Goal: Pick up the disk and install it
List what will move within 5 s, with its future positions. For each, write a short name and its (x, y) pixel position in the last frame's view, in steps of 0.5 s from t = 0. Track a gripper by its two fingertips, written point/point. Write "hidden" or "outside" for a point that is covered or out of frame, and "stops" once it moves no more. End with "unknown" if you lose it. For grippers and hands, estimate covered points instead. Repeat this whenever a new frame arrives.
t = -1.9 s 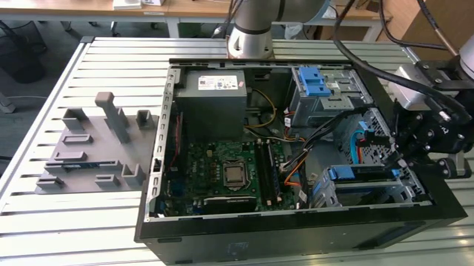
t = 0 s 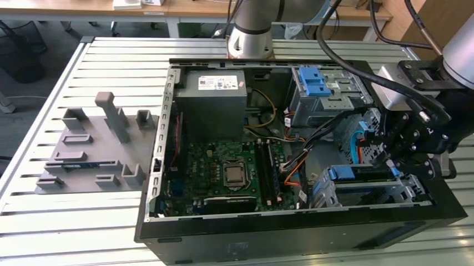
gripper: (381, 166)/(381, 166) (383, 164)/(383, 165) (383, 162)/(383, 163) (382, 160)/(383, 160) (382, 158)/(382, 158) (384, 155)/(384, 156) (384, 153)/(384, 153) (385, 149)/(385, 150) (385, 147)/(385, 147) (385, 144)/(385, 145) (385, 142)/(386, 142)

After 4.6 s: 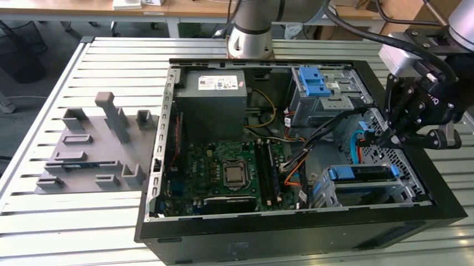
gripper: (385, 144)/(385, 144) (385, 141)/(385, 141) (383, 137)/(384, 137) (383, 136)/(383, 137) (383, 137)/(383, 137) (383, 136)/(384, 137) (380, 131)/(382, 135) (381, 133)/(383, 137) stops

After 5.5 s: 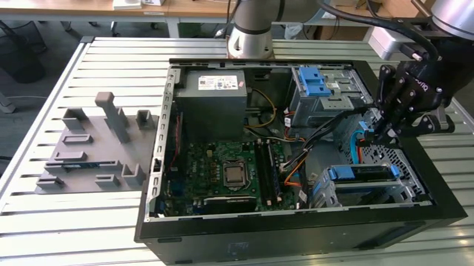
gripper: (379, 133)/(383, 141) (378, 134)/(383, 141) (378, 135)/(383, 143) (379, 138)/(383, 145) (379, 140)/(384, 147) (380, 142)/(382, 146) (378, 139)/(379, 142) (376, 138)/(378, 141) (376, 144)/(378, 147) (376, 147)/(378, 151) (376, 148)/(378, 152)

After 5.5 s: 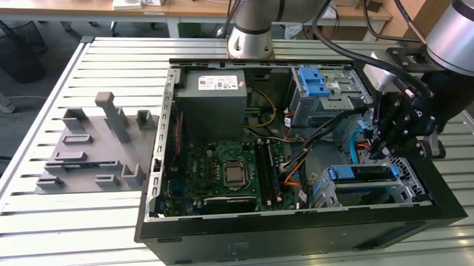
gripper: (376, 152)/(378, 156) (376, 156)/(378, 159) (377, 158)/(379, 162) (375, 159)/(377, 163) (376, 160)/(377, 164) stops

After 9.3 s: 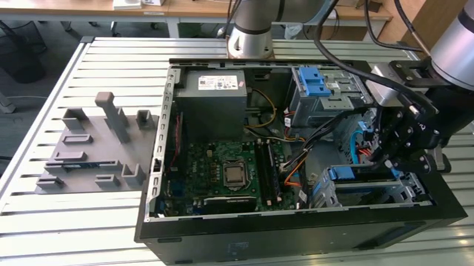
gripper: (377, 161)/(380, 169) (378, 159)/(382, 167) (380, 163)/(381, 163) (380, 163)/(381, 163) (380, 163)/(381, 163) (380, 163)/(380, 163) (381, 161)/(381, 161) (377, 161)/(377, 161) (370, 161)/(370, 161) (373, 157)/(373, 157) (373, 156)/(373, 156)

